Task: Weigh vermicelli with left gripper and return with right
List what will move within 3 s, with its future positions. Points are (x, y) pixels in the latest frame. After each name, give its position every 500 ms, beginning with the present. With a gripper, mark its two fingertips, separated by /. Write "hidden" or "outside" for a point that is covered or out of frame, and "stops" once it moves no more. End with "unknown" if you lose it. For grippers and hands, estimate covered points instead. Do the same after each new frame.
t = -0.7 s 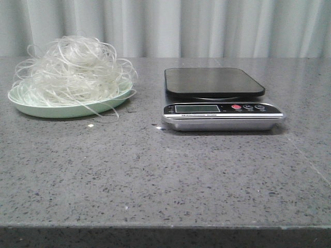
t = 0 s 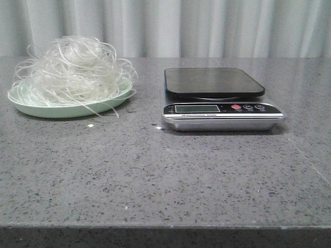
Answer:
left gripper: outside outside outside outside outside (35, 36)/(71, 36) (50, 69)/(75, 72)

